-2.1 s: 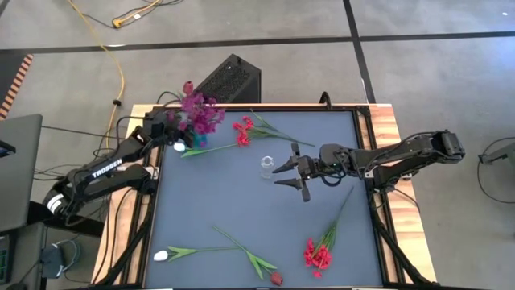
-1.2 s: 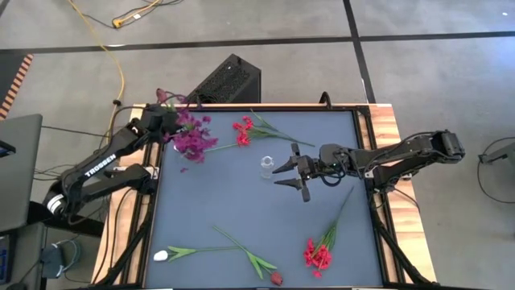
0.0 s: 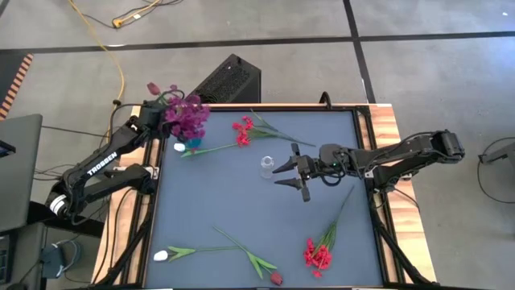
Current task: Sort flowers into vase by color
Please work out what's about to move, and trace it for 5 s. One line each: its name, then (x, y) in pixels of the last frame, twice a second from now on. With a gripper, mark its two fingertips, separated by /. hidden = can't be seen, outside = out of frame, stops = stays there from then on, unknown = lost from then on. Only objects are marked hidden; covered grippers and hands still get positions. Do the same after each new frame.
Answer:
dark red tulip: (252, 257) (252, 257) (252, 257) (252, 257) (252, 257) (252, 257) (252, 257) (252, 257) (253, 256) (261, 251) (268, 245)
robot's left gripper: (181, 122)/(187, 125) (180, 126)/(186, 130) (183, 130)/(191, 137) (184, 134)/(189, 144) (180, 149)/(178, 162) (209, 177)/(201, 189) (219, 220)/(213, 232) (233, 234)/(228, 246) (237, 236)/(232, 245) (235, 238)/(235, 238) (238, 228)/(238, 228)
robot's right gripper: (275, 182)/(273, 172) (275, 182)/(273, 172) (275, 181)/(273, 172) (274, 179)/(273, 169) (274, 179)/(273, 169) (274, 176)/(273, 167) (274, 174)/(273, 165) (279, 198)/(277, 189) (286, 212)/(285, 202) (292, 220)/(291, 210) (292, 215)/(292, 205)

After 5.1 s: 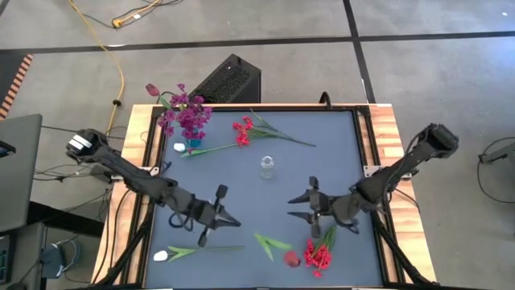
dark red tulip: (270, 244) (276, 226) (282, 209) (283, 197) (274, 171) (262, 124) (247, 111) (232, 105) (226, 104) (222, 104) (217, 105)
robot's left gripper: (240, 224)/(240, 224) (254, 208)/(254, 208) (256, 202)/(256, 202) (256, 199)/(256, 199) (247, 179)/(248, 186) (224, 180)/(225, 189) (213, 183)/(215, 191) (207, 182)/(210, 189) (208, 176)/(211, 182) stops
robot's right gripper: (288, 212)/(288, 202) (268, 215)/(266, 203) (264, 209)/(262, 198) (261, 199)/(261, 197) (258, 173)/(258, 173) (254, 122)/(254, 122) (228, 115)/(228, 115) (220, 115)/(220, 115) (217, 117)/(217, 117) (212, 112)/(212, 112) (209, 113)/(209, 113)

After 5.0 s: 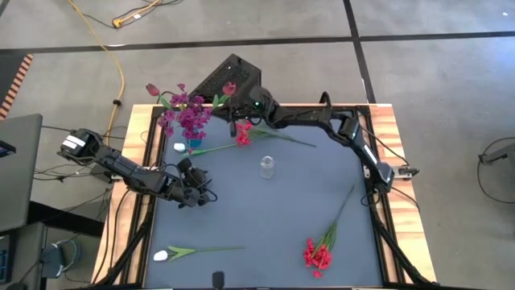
robot's left gripper: (209, 173)/(212, 180) (209, 173)/(212, 180) (208, 160)/(213, 167) (184, 153)/(191, 157) (178, 144)/(189, 150) (185, 143)/(196, 151) (182, 134)/(193, 141) (182, 127)/(193, 133) (182, 126)/(193, 133) (186, 124)/(197, 131) (191, 127)/(195, 130)

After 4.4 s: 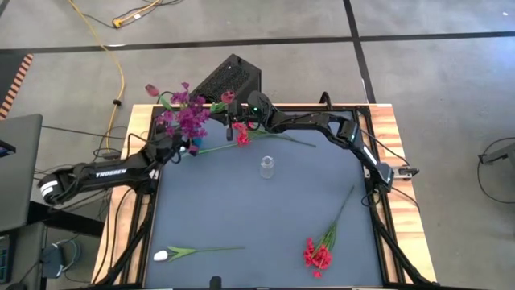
purple tulip: (171, 111) (174, 112) (177, 112) (180, 111) (182, 113) (183, 114) (181, 114) (184, 114) (186, 115) (185, 118) (180, 114)
blue glass vase: (195, 139) (195, 140) (195, 141) (198, 142) (201, 142) (204, 142) (208, 139) (209, 139) (209, 139) (209, 137) (203, 132)
dark red tulip: (215, 111) (215, 111) (216, 110) (215, 111) (213, 115) (211, 119) (209, 121) (207, 117) (207, 114) (205, 118) (200, 109)
robot's left gripper: (185, 125)/(196, 131) (190, 127)/(195, 130) (192, 127)/(196, 130) (198, 132)/(201, 135) (201, 134)/(204, 137) (202, 131)/(205, 134) (205, 128)/(207, 132) (208, 129)/(211, 133) (209, 130)/(211, 135) (209, 128)/(211, 132) (205, 123)/(208, 127)
robot's right gripper: (206, 115)/(206, 115) (207, 115)/(207, 115) (209, 115)/(209, 114) (209, 118)/(209, 118) (207, 125)/(207, 124) (207, 129)/(207, 128) (206, 128)/(206, 128) (207, 130)/(207, 130) (210, 127)/(210, 127) (210, 132)/(210, 128) (221, 129)/(221, 119)

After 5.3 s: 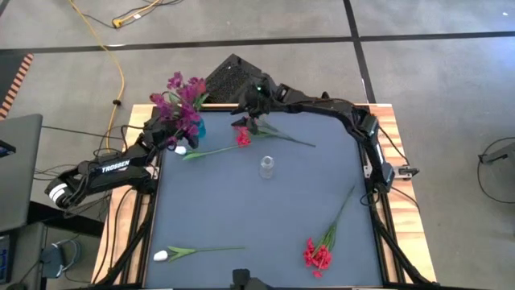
dark red tulip: (197, 101) (206, 101) (211, 103) (211, 110) stops
robot's left gripper: (196, 118)/(200, 121) (198, 119)/(201, 122) (200, 118)/(205, 123) (199, 118)/(208, 126) (193, 119)/(202, 128) (182, 119)/(193, 127) (183, 129)/(194, 137) (182, 136)/(191, 143) (187, 163)/(191, 173) (205, 179)/(205, 193) (221, 181)/(220, 196)
robot's right gripper: (232, 127)/(231, 116) (253, 134)/(252, 122) (257, 141)/(255, 129) (259, 139)/(257, 127) (259, 139)/(257, 127) (262, 135)/(261, 124) (275, 134)/(276, 124) (277, 136)/(278, 126) (289, 139)/(291, 130) (295, 142)/(299, 132) (300, 149)/(305, 140)

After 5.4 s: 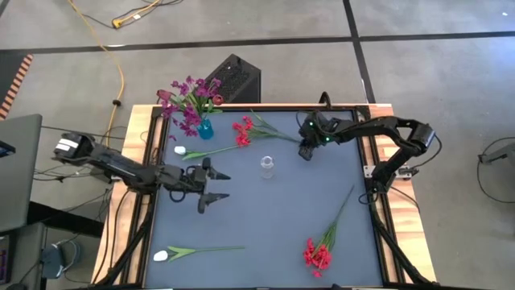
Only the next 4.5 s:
red flower bunch: (266, 131) (265, 131) (265, 130) (264, 130) (259, 130) (261, 120) (264, 110) (259, 112) (241, 127) (223, 142)
robot's left gripper: (231, 180)/(229, 195) (250, 177)/(250, 193) (250, 169)/(250, 184) (250, 170)/(250, 186) (250, 170)/(250, 185) (250, 170)/(250, 185) (250, 163)/(251, 177) (256, 148)/(258, 164) (260, 148)/(263, 164) (261, 153)/(262, 163)
robot's right gripper: (302, 150)/(305, 146) (302, 148)/(302, 147) (300, 137)/(300, 137) (296, 145)/(300, 141) (290, 153)/(294, 146) (296, 152)/(297, 151) (301, 132)/(301, 132) (284, 151)/(284, 150) (266, 161)/(266, 161) (260, 160)/(260, 159)

